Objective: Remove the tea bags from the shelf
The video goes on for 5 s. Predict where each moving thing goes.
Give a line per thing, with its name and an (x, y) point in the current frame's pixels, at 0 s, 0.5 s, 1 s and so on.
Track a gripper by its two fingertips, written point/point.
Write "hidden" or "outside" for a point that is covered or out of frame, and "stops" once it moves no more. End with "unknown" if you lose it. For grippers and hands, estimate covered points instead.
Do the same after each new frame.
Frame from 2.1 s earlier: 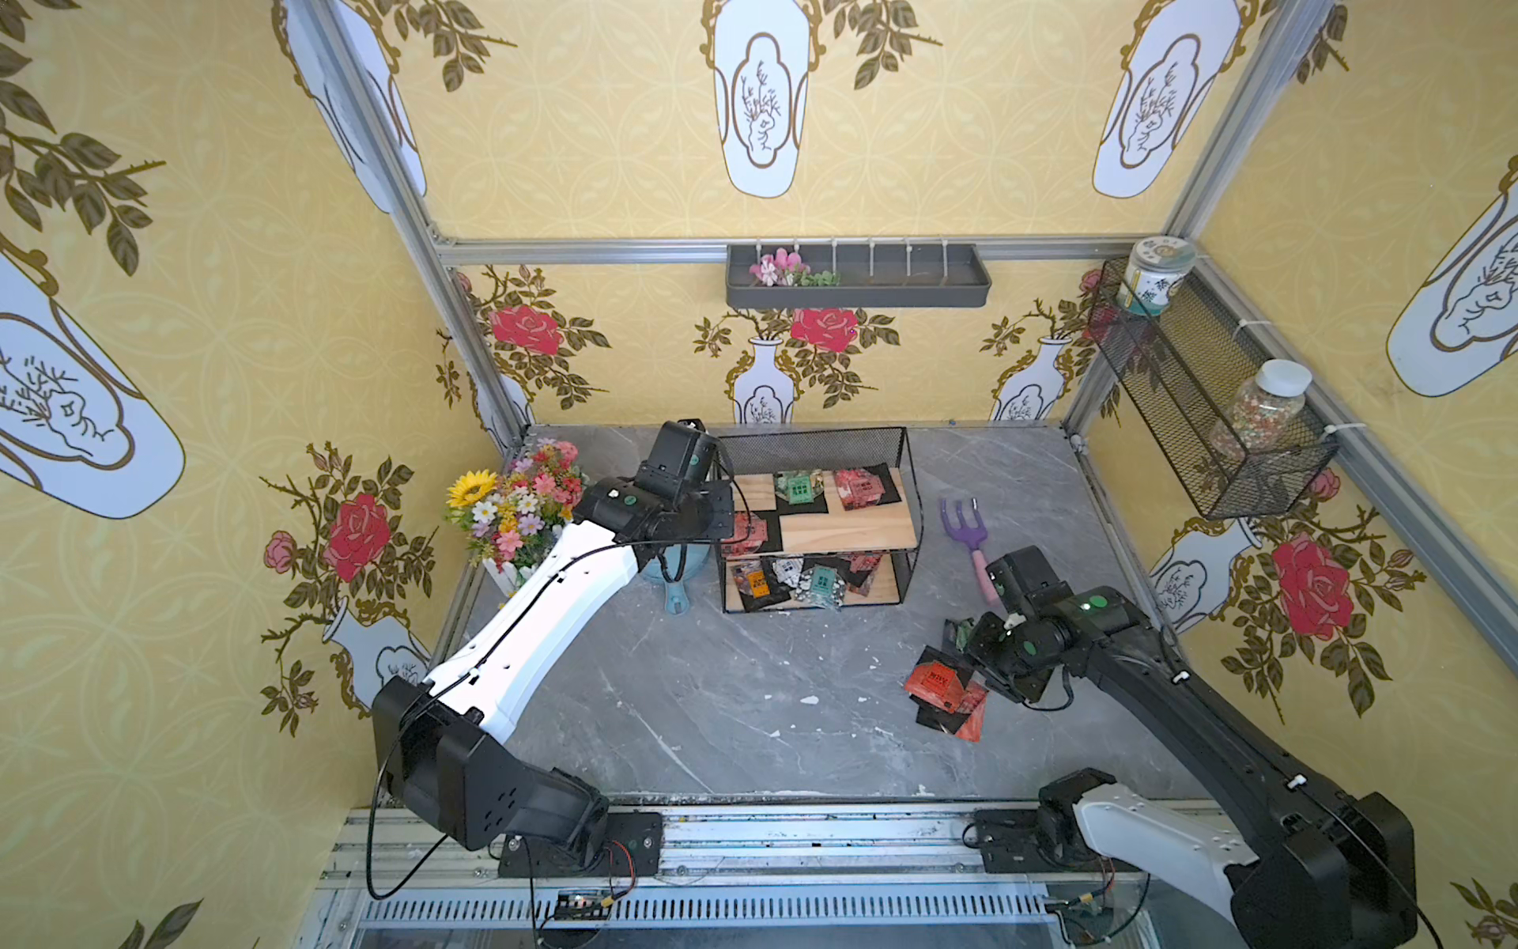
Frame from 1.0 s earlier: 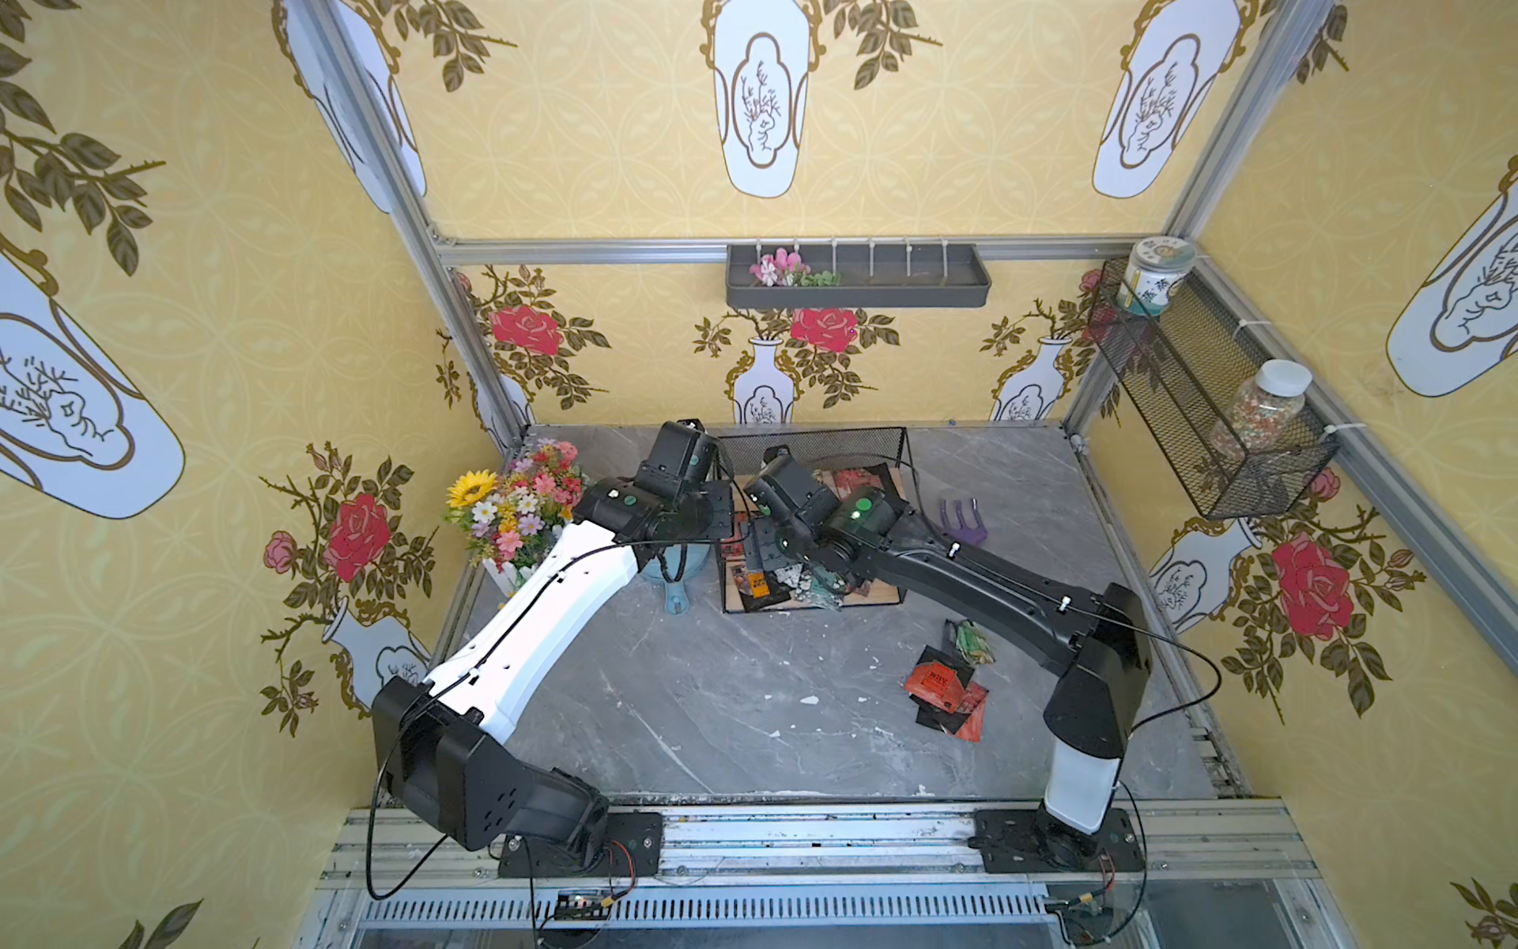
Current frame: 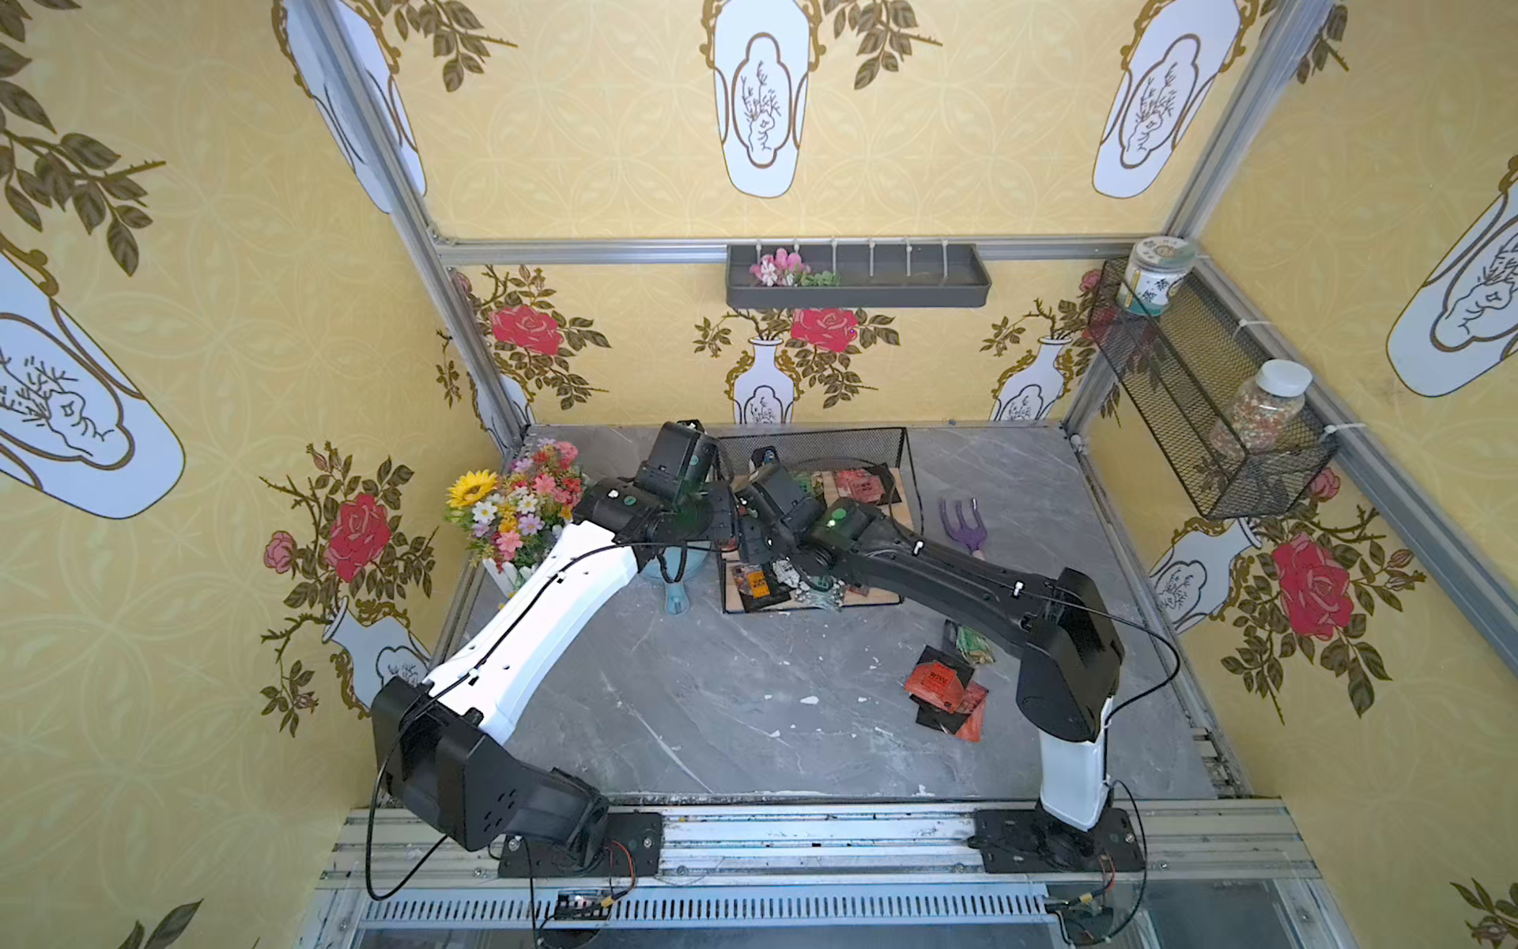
red and black tea bag: (752, 531) (752, 531) (754, 531) (764, 529) (783, 535) (838, 571) (915, 648) (947, 686) (936, 680) (923, 669) (923, 669)
robot's right gripper: (744, 536)/(785, 526) (757, 537)/(781, 532) (769, 538)/(774, 537) (776, 542)/(778, 542) (792, 539)/(794, 539) (843, 559)/(845, 558) (941, 648)/(943, 648) (967, 679)/(969, 679) (962, 670)/(985, 679) (920, 596)/(968, 606) (822, 507)/(884, 502)

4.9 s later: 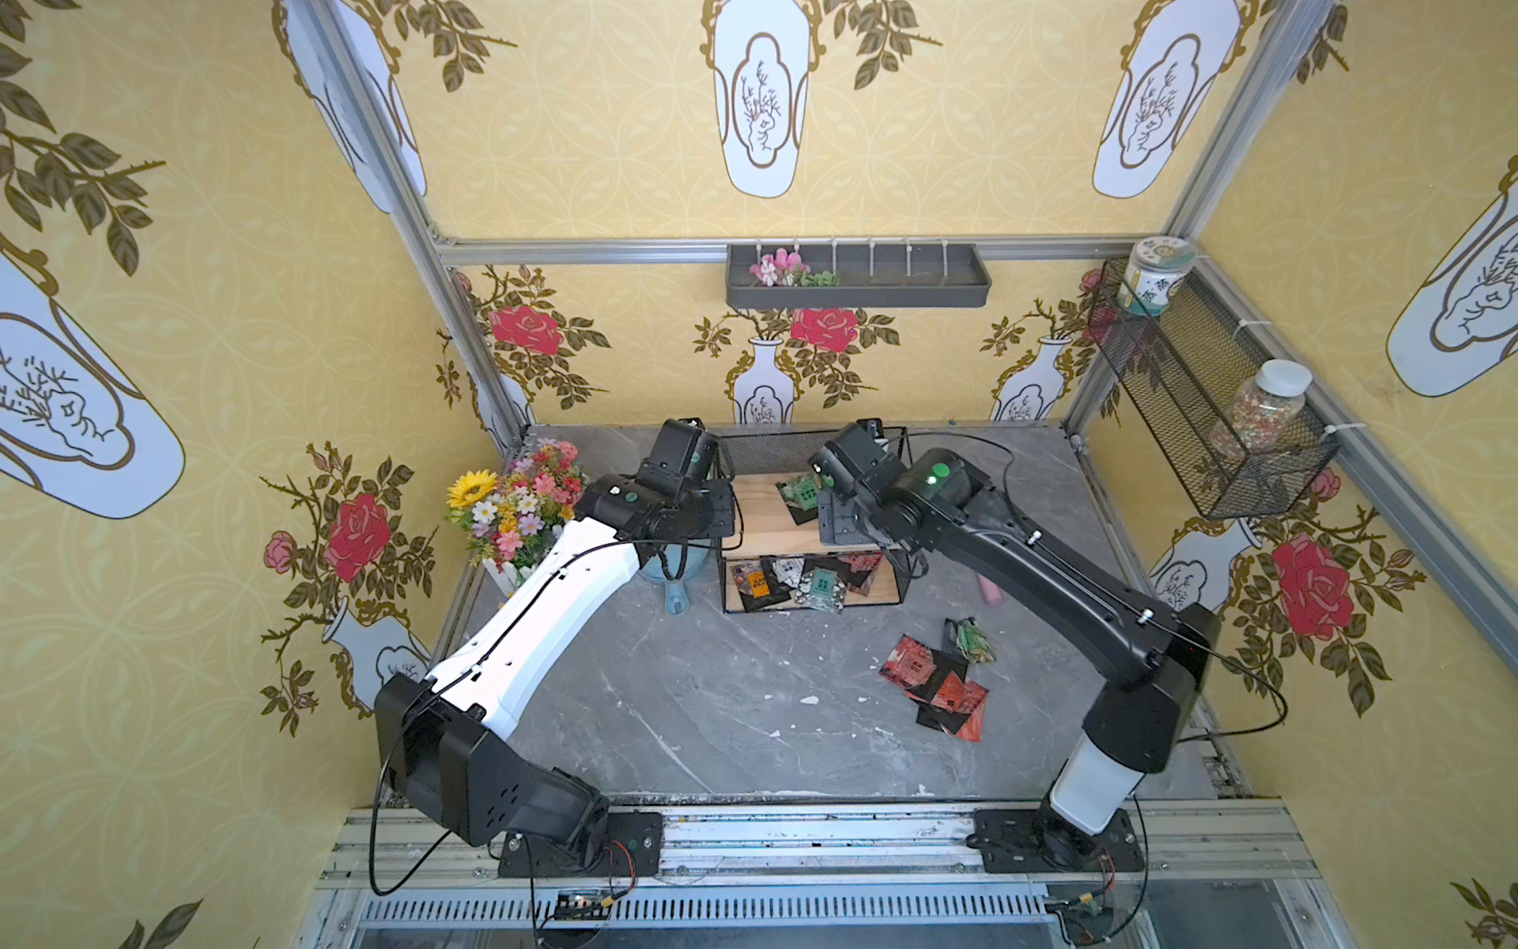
green and black tea bag: (809, 496) (809, 496) (809, 496) hidden hidden hidden hidden hidden (970, 686) stops
robot's right gripper: (834, 516)/(896, 512) (791, 494)/(847, 486) (779, 497)/(830, 488) (779, 492)/(812, 486) (794, 496)/(805, 494) (809, 493)/(818, 491) (885, 596)/(893, 595) (965, 644)/(975, 647) (954, 653)/(980, 664) (955, 626)/(987, 640) (856, 496)/(922, 499)

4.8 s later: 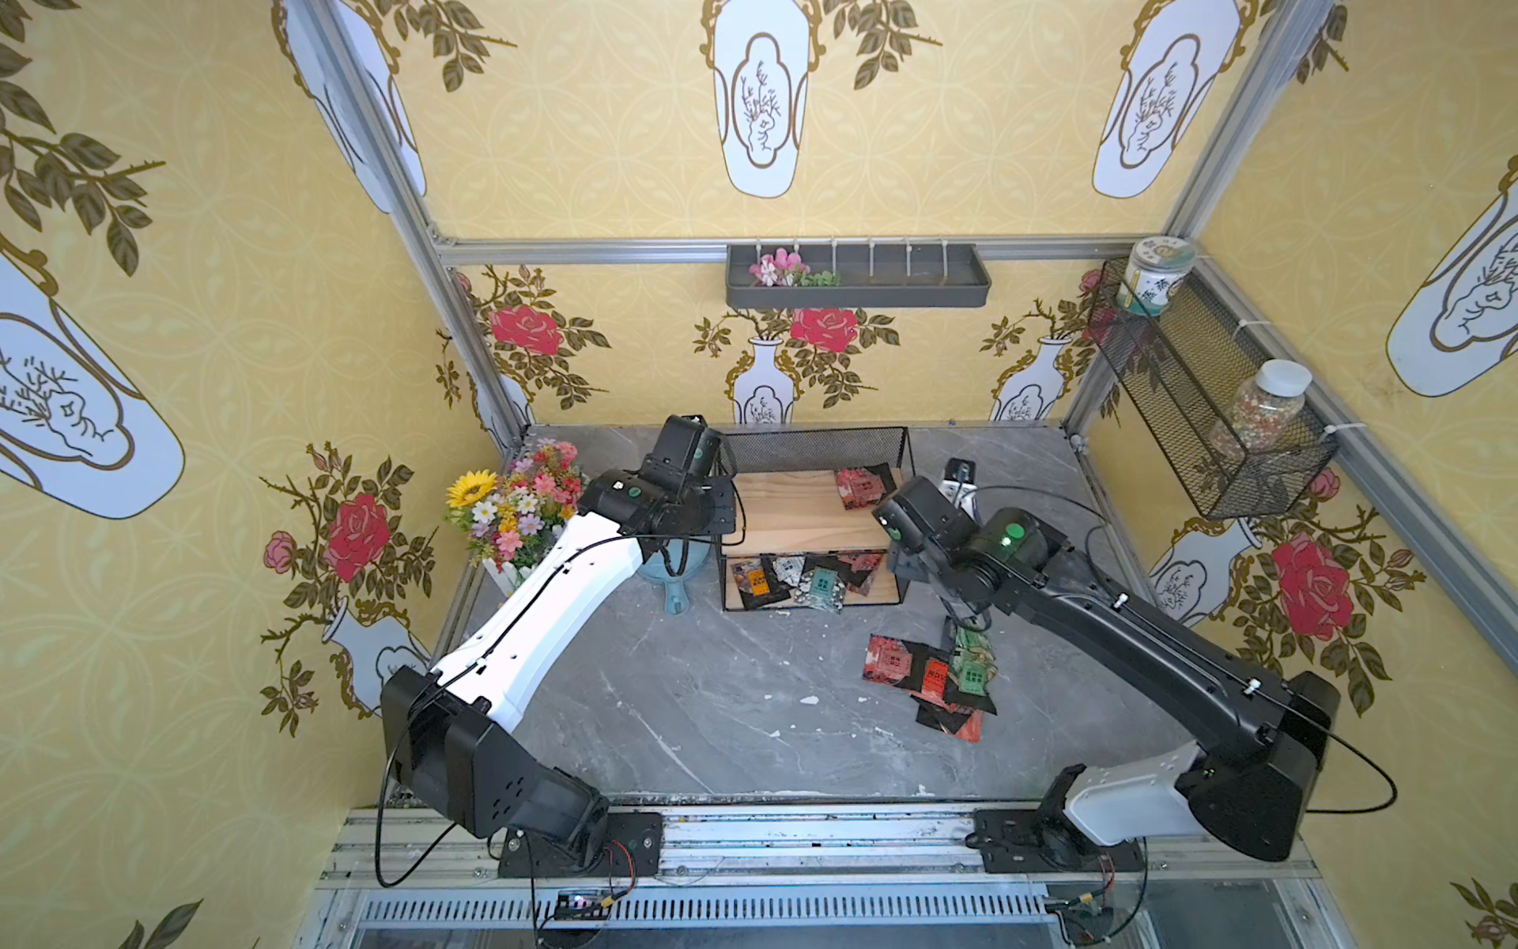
robot's right gripper: (906, 542)/(960, 552) (841, 470)/(903, 469) (831, 481)/(890, 476) (835, 484)/(882, 484) (845, 485)/(869, 485) (849, 492)/(853, 492) (828, 485)/(832, 484) (815, 552)/(819, 550) (870, 636)/(874, 636) (941, 647)/(945, 647) (971, 648)/(977, 651)

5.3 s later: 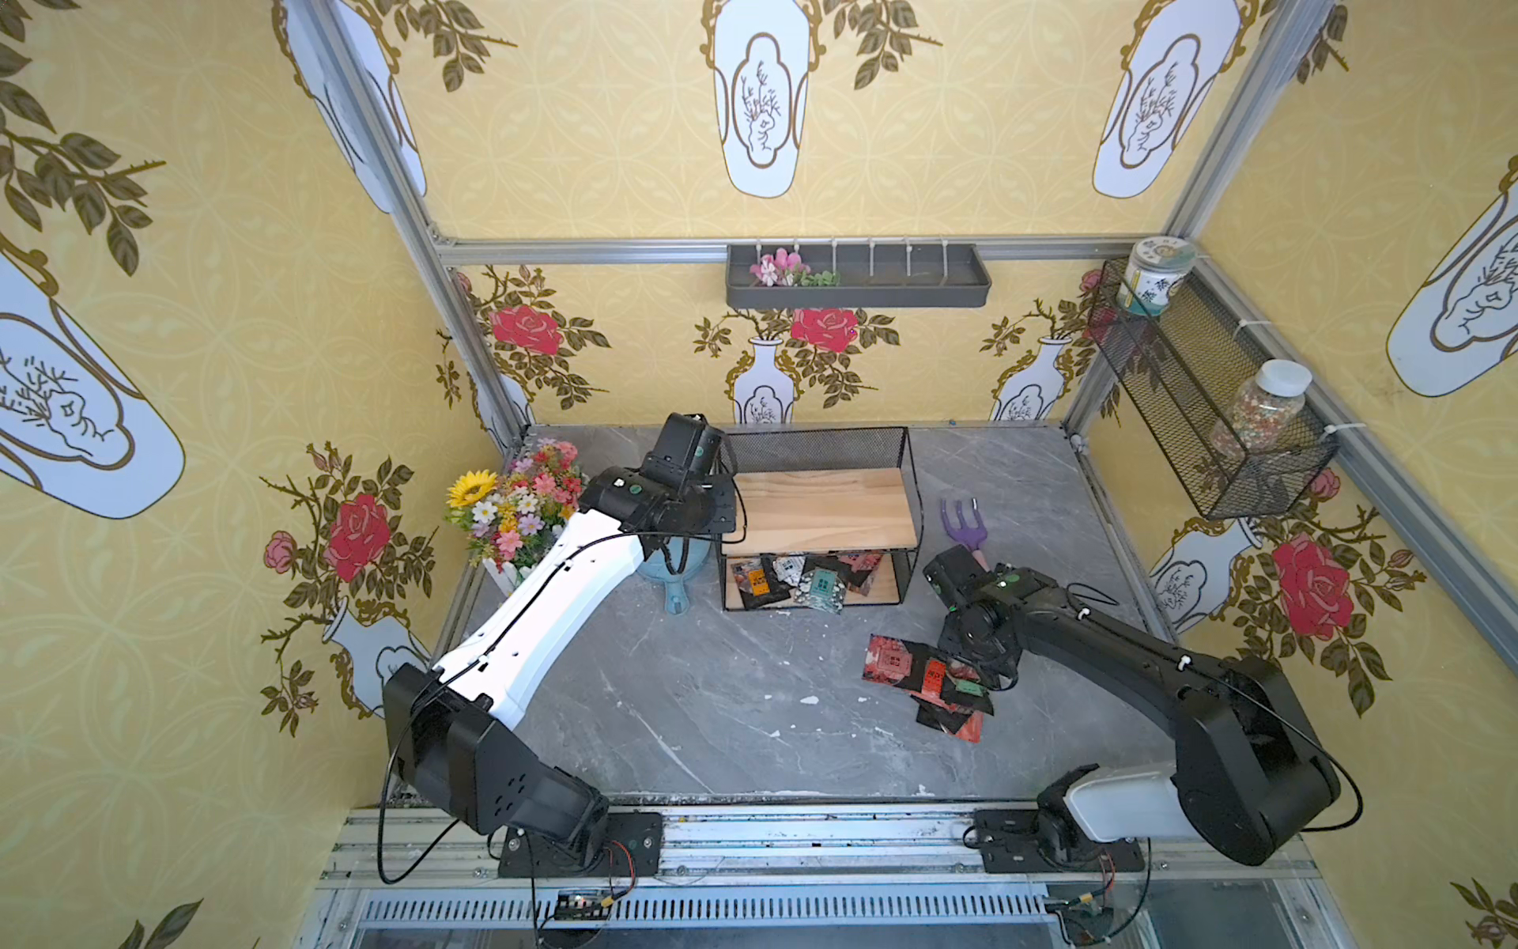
teal floral tea bag: (825, 581) (825, 581) (825, 581) (825, 581) (825, 578) (827, 577) (829, 577) (830, 587) (798, 630) (713, 685) (687, 709)
robot's right gripper: (967, 651)/(982, 657) (962, 640)/(988, 652) (921, 625)/(947, 643) (844, 614)/(856, 631) (836, 600)/(844, 617) (841, 598)/(844, 608) (846, 603)/(847, 604) (836, 595)/(836, 596) (825, 638)/(826, 639) (720, 688)/(721, 689) (712, 707)/(712, 708)

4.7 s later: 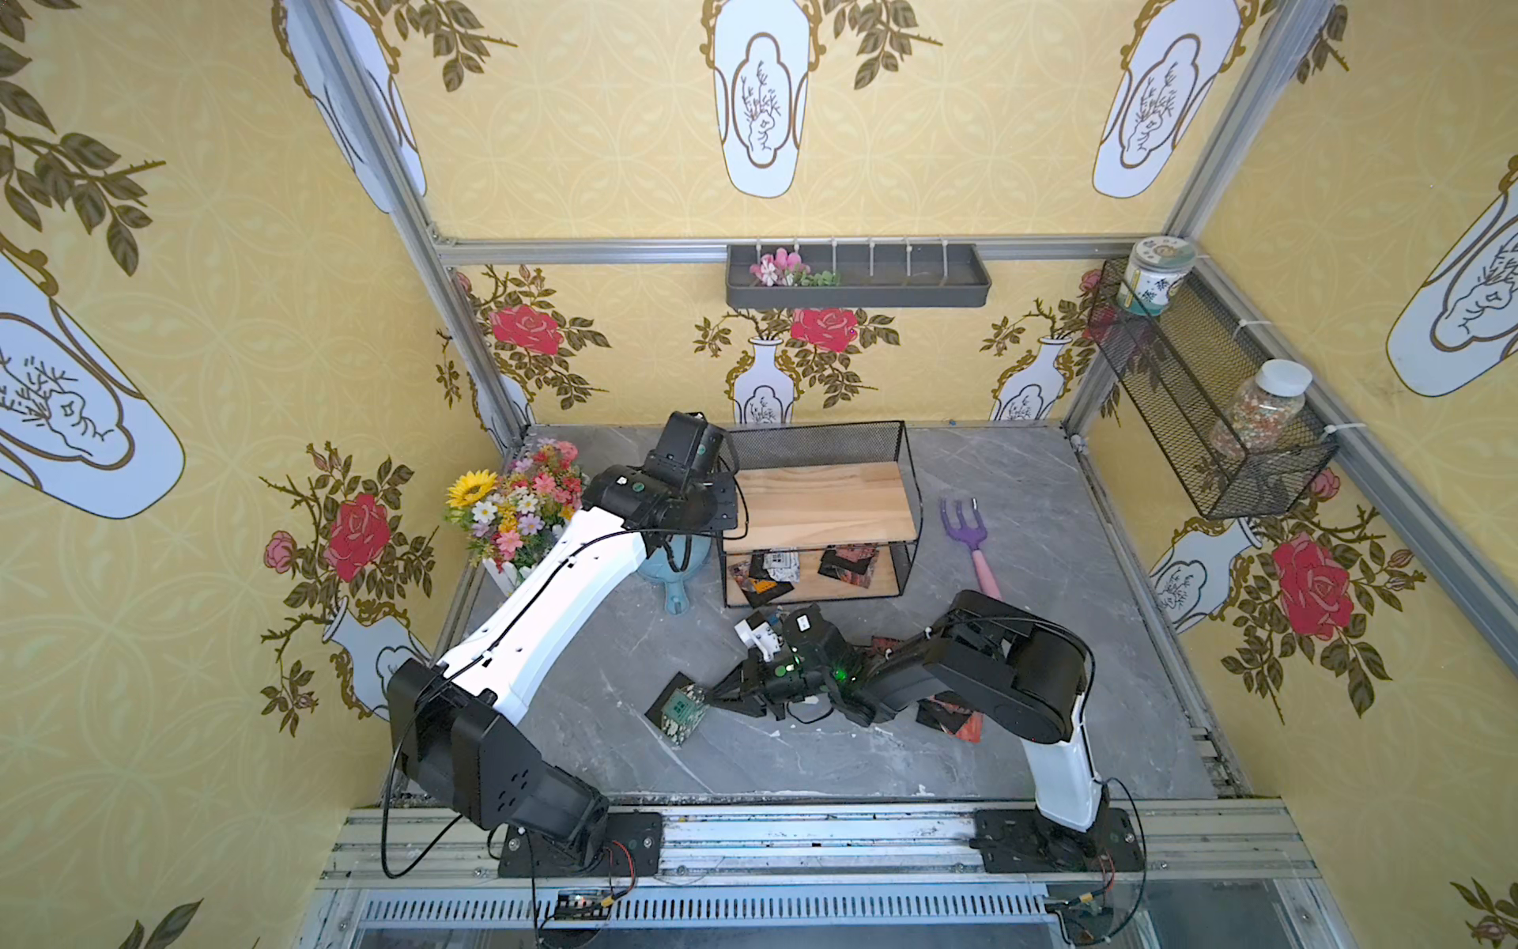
orange and black tea bag: (761, 581) (761, 581) (761, 581) (761, 581) (761, 581) (761, 581) (765, 583) (769, 584) (772, 586) (775, 586) (730, 631)
robot's right gripper: (706, 698)/(707, 698) (721, 696)/(735, 706) (817, 610)/(827, 623) (792, 624)/(802, 639) (758, 598)/(766, 616) (758, 594)/(762, 604) (756, 592)/(756, 595) (757, 579)/(757, 580) (766, 597)/(767, 598) (774, 602)/(775, 604) (745, 648)/(745, 649)

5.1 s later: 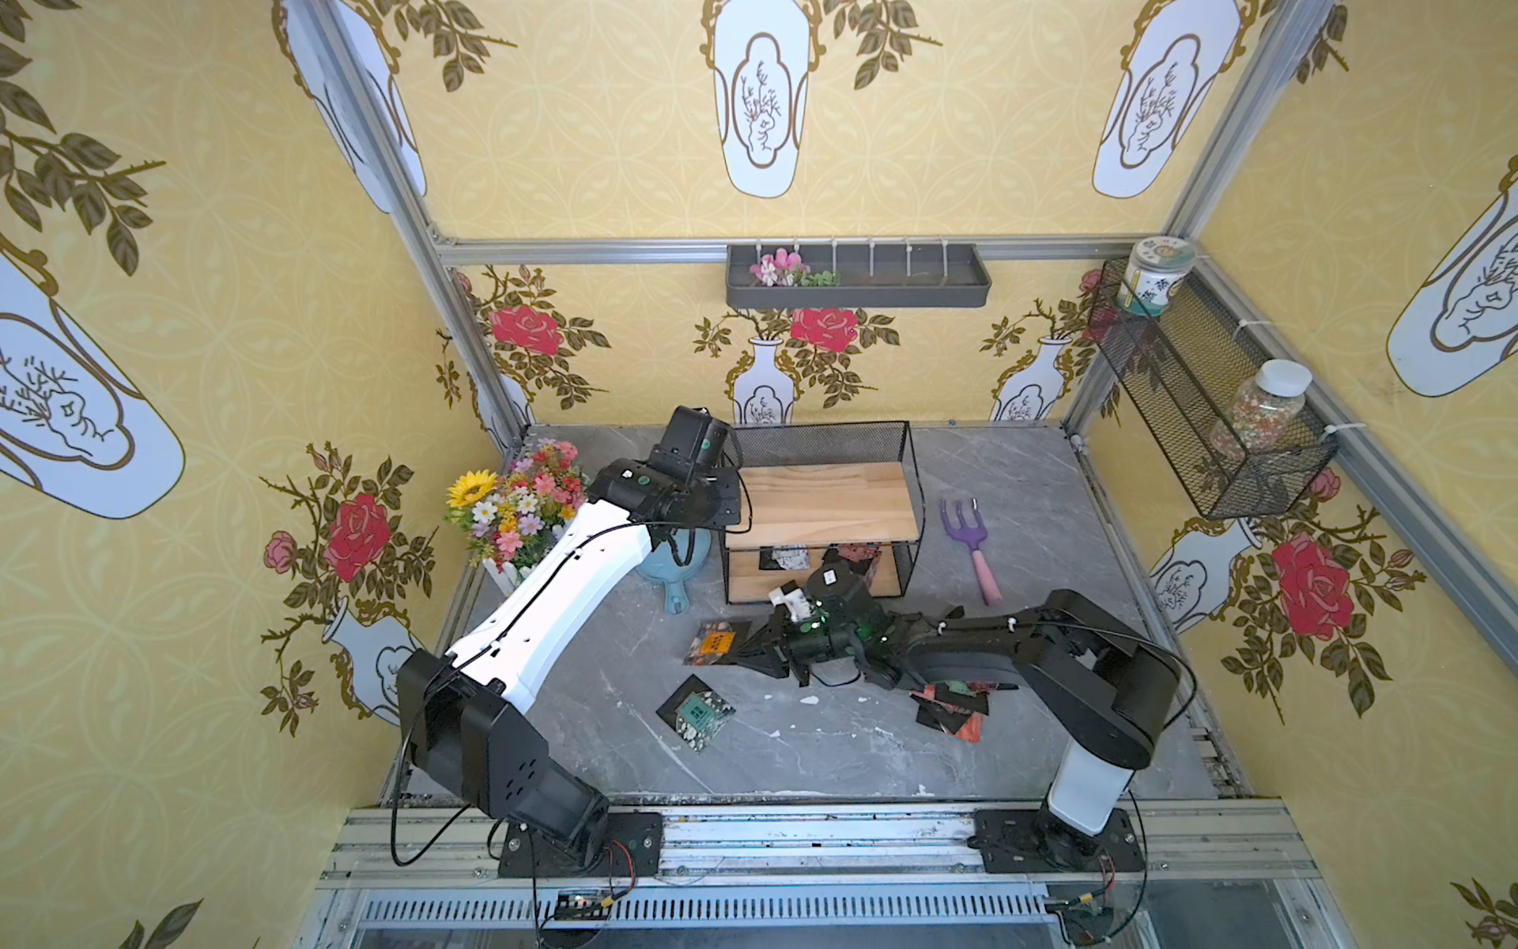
orange and black tea bag: (719, 643) (688, 695) (714, 693) stops
robot's right gripper: (729, 658)/(729, 659) (703, 707)/(704, 707) (726, 702)/(739, 712) (823, 629)/(823, 629) (889, 593)/(889, 594) (873, 585)/(873, 586) (869, 576)/(869, 577) (858, 586)/(858, 587) (850, 587)/(851, 588) (857, 568)/(858, 569) (852, 586)/(853, 587)

